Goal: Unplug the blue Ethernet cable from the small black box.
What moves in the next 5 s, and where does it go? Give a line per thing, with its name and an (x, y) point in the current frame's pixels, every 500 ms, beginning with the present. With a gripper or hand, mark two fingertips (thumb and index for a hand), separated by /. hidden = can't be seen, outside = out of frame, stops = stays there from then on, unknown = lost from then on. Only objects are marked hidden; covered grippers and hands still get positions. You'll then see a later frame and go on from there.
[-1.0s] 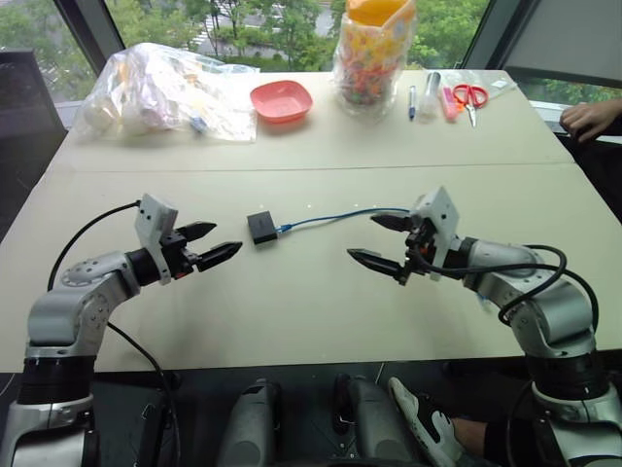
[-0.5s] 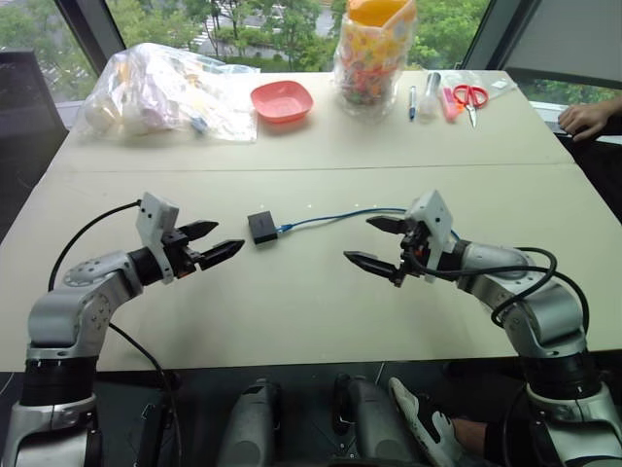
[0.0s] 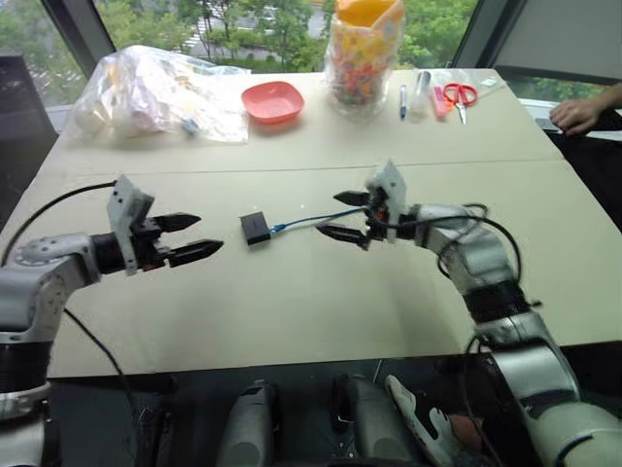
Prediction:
small black box: (256, 229) (263, 212) (272, 190) (264, 175) (261, 172) (265, 169) (273, 160) (279, 160) (283, 162) (283, 163) (213, 141)
blue Ethernet cable: (393, 226) (395, 222) (399, 218) (394, 212) (392, 212) (398, 209) (409, 202) (419, 202) (424, 204) (426, 202) (515, 175)
left gripper: (201, 218)/(224, 243) (190, 209)/(212, 230) (184, 193)/(208, 208) (233, 153)/(249, 161) (263, 160)/(271, 168) (269, 157)/(273, 160) (276, 146)/(278, 144) (282, 145)/(284, 141) (286, 147)/(288, 144) (286, 149)/(288, 145) (212, 127)/(212, 124)
right gripper: (333, 197)/(315, 227) (307, 192)/(297, 213) (297, 190)/(294, 199) (283, 182)/(283, 188) (281, 177)/(280, 189) (289, 172)/(286, 186) (305, 170)/(303, 170) (304, 170)/(301, 165) (300, 170)/(298, 166) (305, 168)/(303, 163) (398, 113)/(397, 108)
human hand: (566, 134)/(557, 126) (564, 133)/(554, 126) (556, 132)/(546, 125) (541, 126)/(533, 119) (565, 126)/(549, 121) (614, 169)/(603, 172) (619, 180)/(612, 178) outside outside outside outside

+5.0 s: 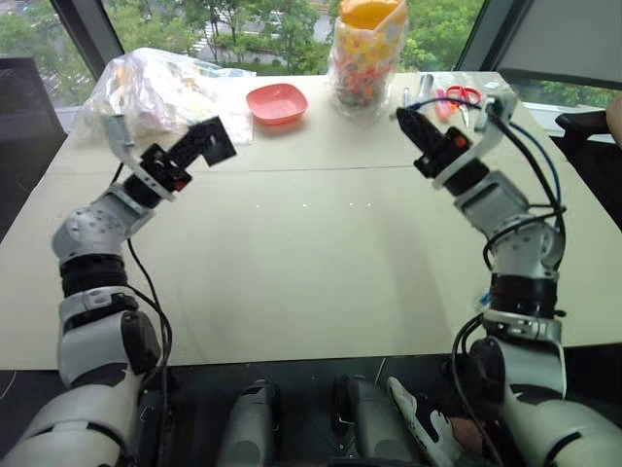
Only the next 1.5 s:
small black box: (213, 141) (290, 173) (310, 175) (318, 194)
blue Ethernet cable: (515, 175) (519, 204) (496, 232) (494, 230)
left gripper: (212, 127)/(212, 124) (291, 163)/(296, 168) (311, 166)/(318, 171) (324, 173)/(342, 187)
right gripper: (398, 113)/(397, 108) (407, 165)/(403, 169) (413, 178)/(388, 201) (402, 209)/(370, 213)

